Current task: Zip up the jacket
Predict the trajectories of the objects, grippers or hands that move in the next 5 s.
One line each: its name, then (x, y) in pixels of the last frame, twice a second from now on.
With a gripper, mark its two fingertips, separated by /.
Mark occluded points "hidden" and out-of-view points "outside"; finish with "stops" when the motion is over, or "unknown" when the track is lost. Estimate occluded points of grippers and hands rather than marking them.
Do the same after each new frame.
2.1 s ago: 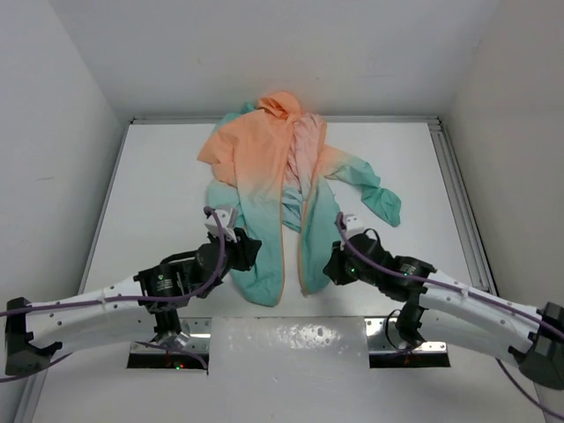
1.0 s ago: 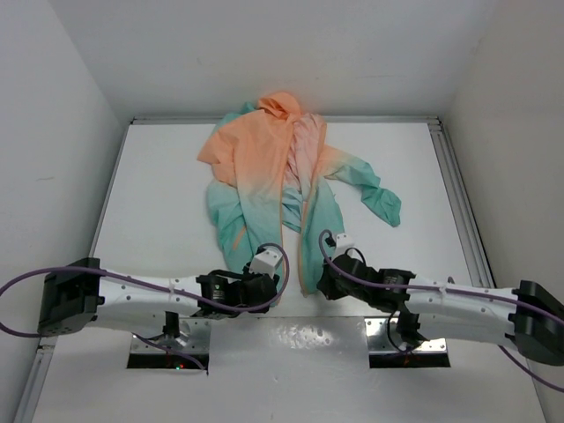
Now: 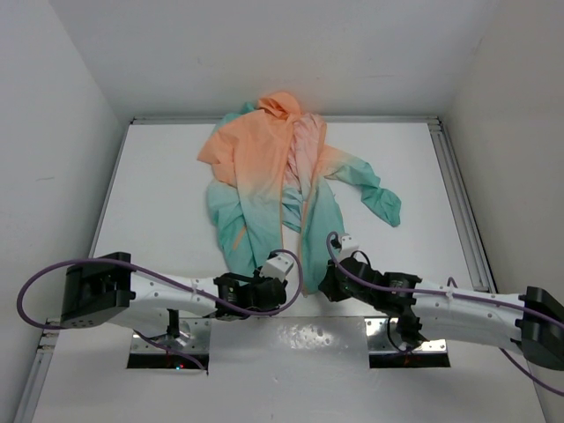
robot's left gripper: (267, 292)/(276, 298) (273, 291)/(277, 294) (274, 290)/(276, 291) (270, 269)/(271, 269) (270, 271)/(271, 272) (274, 274)/(276, 274) (273, 272)/(279, 275) (275, 273)/(281, 276) (276, 271)/(282, 273) (279, 271)/(280, 272) (270, 267)/(272, 268)
robot's right gripper: (319, 286)/(320, 286) (319, 288)/(320, 287) (319, 288)/(320, 287) (297, 280)/(304, 278) (276, 270)/(285, 269) (276, 265)/(278, 265) (279, 264)/(280, 264) (279, 264)/(279, 264) (277, 264)/(278, 264) (278, 263)/(279, 263) (299, 264)/(302, 264)

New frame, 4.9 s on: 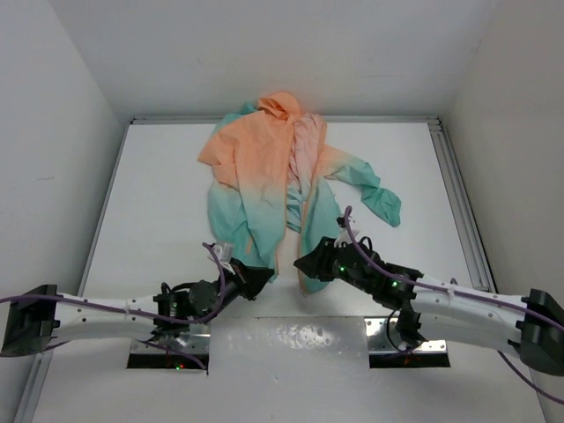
robot's left gripper: (271, 268)/(273, 268) (267, 257)/(269, 258) (264, 256)/(266, 257) (262, 257)/(264, 258) (262, 257)/(263, 258) (262, 259)/(264, 259) (270, 247)/(271, 247) (279, 244)/(280, 244) (283, 242)/(285, 242) stops
robot's right gripper: (295, 262)/(302, 262) (304, 283)/(309, 282) (309, 285)/(321, 281) (306, 286)/(317, 284) (309, 288)/(315, 286) (311, 287)/(312, 287) (303, 259)/(303, 259) (301, 248)/(302, 248) stops

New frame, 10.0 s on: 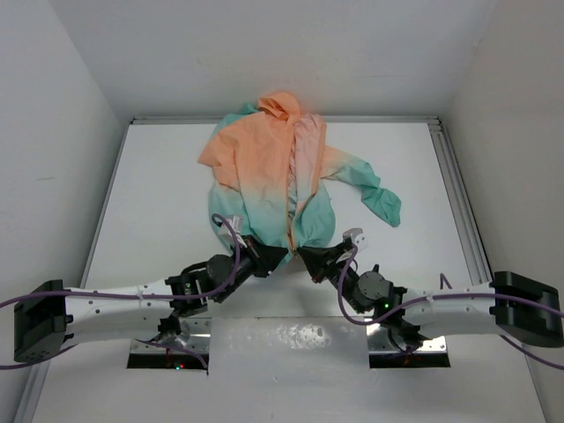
robot's left gripper: (285, 248)/(287, 248) (285, 248)/(287, 248) (286, 257)/(287, 257) (284, 266)/(286, 266) (283, 285)/(284, 286) (280, 297)/(282, 298) (255, 269)/(264, 268) (234, 256)/(240, 254) (252, 220)/(254, 219) (233, 220)/(240, 218) (224, 234)/(230, 232)
robot's right gripper: (299, 247)/(300, 247) (296, 244)/(297, 243) (293, 251)/(294, 251) (292, 256)/(294, 256) (305, 271)/(307, 271) (308, 278)/(309, 278) (314, 283)/(315, 283) (309, 283)/(310, 282) (302, 277)/(303, 278) (297, 271)/(298, 271) (294, 274)/(295, 274)

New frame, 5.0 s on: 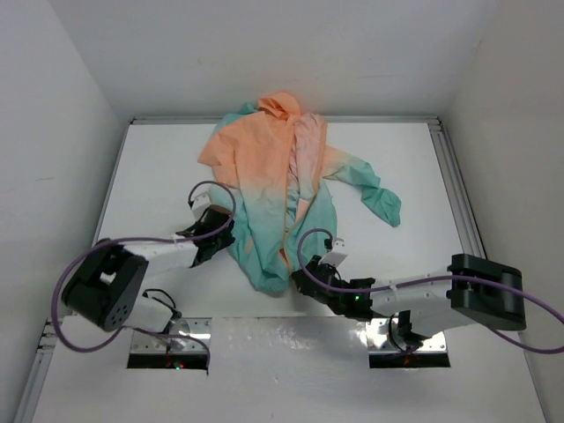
robot's left gripper: (222, 238)/(228, 235) (246, 210)/(256, 207) (258, 269)/(266, 269) (273, 279)/(286, 282) (279, 273)/(290, 276) (285, 274)/(287, 274) (288, 280)/(290, 281) stops
robot's right gripper: (294, 274)/(295, 274) (291, 266)/(293, 267) (301, 266)/(302, 267) (302, 269)/(303, 269) (299, 272)/(300, 272) (299, 272)/(300, 272) (298, 271)/(300, 272) (302, 278)/(304, 277) (290, 292)/(298, 285) (287, 287)/(293, 280) (290, 288)/(295, 282)

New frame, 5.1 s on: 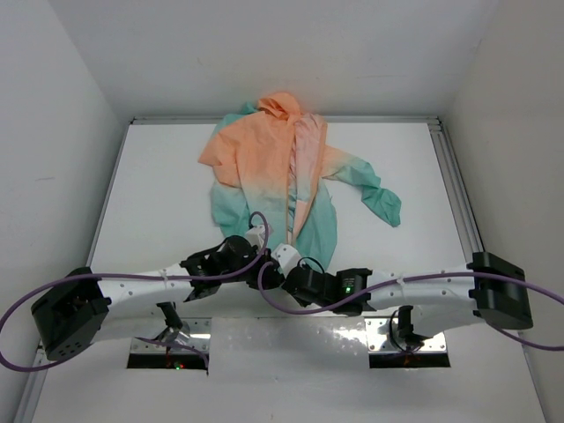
robot's left gripper: (284, 281)/(285, 282) (285, 281)/(286, 281) (283, 284)/(284, 284) (283, 284)/(285, 285) (283, 285)/(284, 285) (283, 285)/(284, 285) (280, 286)/(281, 287) (274, 288)/(275, 288) stops
robot's right gripper: (291, 288)/(296, 282) (292, 286)/(297, 281) (293, 284)/(294, 283) (290, 284)/(292, 282) (291, 284)/(293, 282) (293, 285)/(294, 283) (288, 279)/(289, 278) (282, 256)/(283, 256) (285, 281)/(299, 269) (282, 282)/(289, 272) (282, 284)/(288, 275)

